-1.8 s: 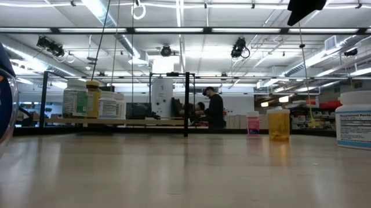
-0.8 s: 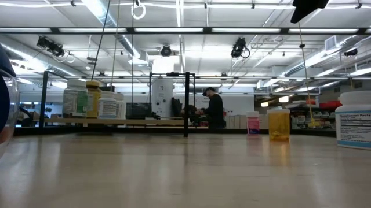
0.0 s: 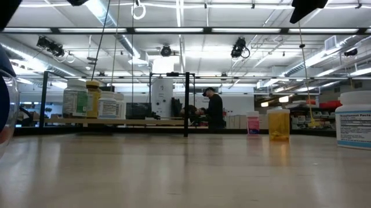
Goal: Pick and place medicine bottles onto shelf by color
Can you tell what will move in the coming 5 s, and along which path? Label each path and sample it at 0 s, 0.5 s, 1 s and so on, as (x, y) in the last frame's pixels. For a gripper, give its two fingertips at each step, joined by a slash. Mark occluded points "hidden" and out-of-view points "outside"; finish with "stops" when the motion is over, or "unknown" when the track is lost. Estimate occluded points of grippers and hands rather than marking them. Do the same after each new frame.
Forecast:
Tums bottle with blue cap: (1, 103) (1, 103) (2, 104) (4, 106) (16, 103) (71, 81) (120, 66) (144, 70) (143, 86) (137, 99) (141, 105)
robot's left gripper: outside outside outside outside outside (36, 87)/(57, 79) (129, 64)/(135, 59) (140, 69)/(143, 66) (144, 81)/(147, 80) (138, 96)/(142, 95) (141, 102)/(145, 101)
robot's right gripper: (295, 8)/(293, 24) (298, 8)/(295, 24) (299, 8)/(295, 23) (299, 7)/(296, 24) (298, 7)/(296, 24) (298, 8)/(295, 24) (297, 8)/(296, 24) (284, 15)/(288, 27) (271, 27)/(279, 35) (267, 38)/(276, 43) (265, 40)/(275, 45)

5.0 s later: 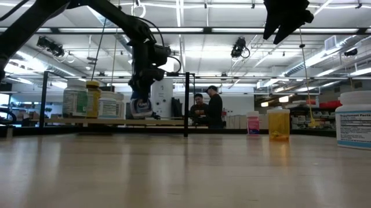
small pink medicine bottle: (253, 124) (253, 124) (253, 124) (253, 124) (253, 124) (253, 124) (253, 124) (253, 124) (246, 113) (231, 86) (202, 51)
robot's left gripper: (141, 102)/(145, 101) (140, 105)/(144, 105) (143, 105)/(147, 105) (153, 89)/(158, 89) (157, 54)/(164, 50) (158, 22)/(165, 14) (153, 4)/outside (156, 16)/(165, 10) (129, 23)/(139, 13) (110, 10)/outside (107, 15)/(113, 7)
robot's right gripper: (265, 40)/(275, 45) (266, 40)/(276, 45) (266, 40)/(276, 45) (265, 40)/(276, 45) (253, 59)/(266, 64) (250, 100)/(265, 102) (248, 116)/(262, 117) (246, 118)/(257, 120) (248, 119)/(255, 119) (226, 80)/(234, 83) (200, 43)/(207, 48)

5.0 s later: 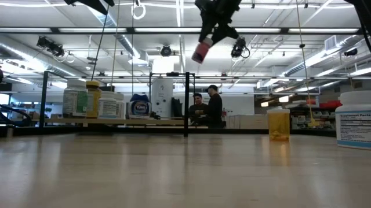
small pink medicine bottle: (202, 51) (189, 41) (180, 28) (171, 16) (169, 15) (169, 17) (169, 17) (168, 16) (168, 15) (170, 14) (173, 13)
robot's left gripper: (107, 15)/(113, 7) (107, 14)/(113, 5) (115, 9)/outside (149, 14)/(155, 6) outside (159, 7)/(165, 2) (168, 12)/(174, 4) (173, 15)/(181, 7) (167, 23)/(174, 16) (170, 20)/(179, 11) (172, 19)/(182, 7)
robot's right gripper: (200, 43)/(207, 48) (188, 31)/(194, 38) (174, 8)/(179, 17) (169, 1)/(174, 12) (173, 8)/(177, 19) (171, 7)/(176, 18) (167, 0)/(172, 12) (168, 4)/(173, 15) (168, 6)/(173, 17) (167, 3)/(172, 14) (167, 2)/(172, 14)

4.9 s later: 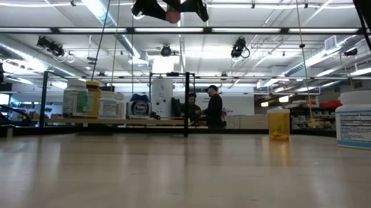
robot's left gripper: (172, 18)/(182, 7) (172, 18)/(179, 11) (170, 19)/(176, 13) outside outside outside outside outside outside outside outside
robot's right gripper: (167, 2)/(172, 13) (166, 2)/(172, 14) outside/(171, 10) outside outside outside outside outside outside outside outside

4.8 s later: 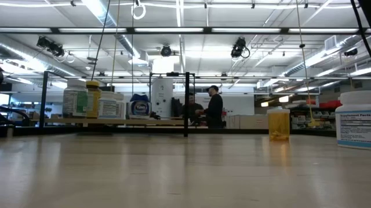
small pink medicine bottle: hidden hidden hidden hidden hidden (157, 33) (164, 80) (169, 95) (172, 107) (171, 108) (170, 109)
robot's left gripper: outside outside outside outside outside (159, 30)/(164, 25) (168, 83)/(174, 81) (173, 96)/(179, 94) (173, 99)/(180, 98) (171, 99)/(178, 99) (170, 100)/(178, 99)
robot's right gripper: outside outside outside outside outside outside/(184, 1) outside/(184, 1) outside/(191, 7) outside/(199, 10) stops

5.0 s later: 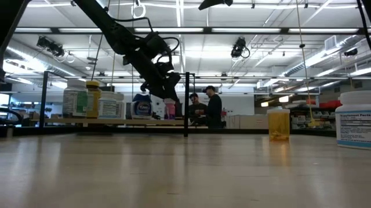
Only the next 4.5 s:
amber pill bottle with white cap: (279, 125) (279, 125) (279, 125) (279, 125) (279, 125) (279, 125) (276, 126) (254, 130) (250, 131) (250, 131)
robot's left gripper: (170, 100)/(178, 99) (171, 77)/(178, 74) (169, 38)/(175, 29) (151, 18)/(155, 5) (145, 17)/(149, 4) (145, 18)/(148, 6) stops
robot's right gripper: outside/(199, 9) (200, 7)/(208, 18) (231, 44)/(244, 50) (260, 92)/(279, 92) (271, 114)/(292, 112) (270, 118)/(287, 117) (272, 118)/(289, 119) (233, 94)/(244, 98) (264, 93)/(261, 98) (260, 113)/(246, 114)

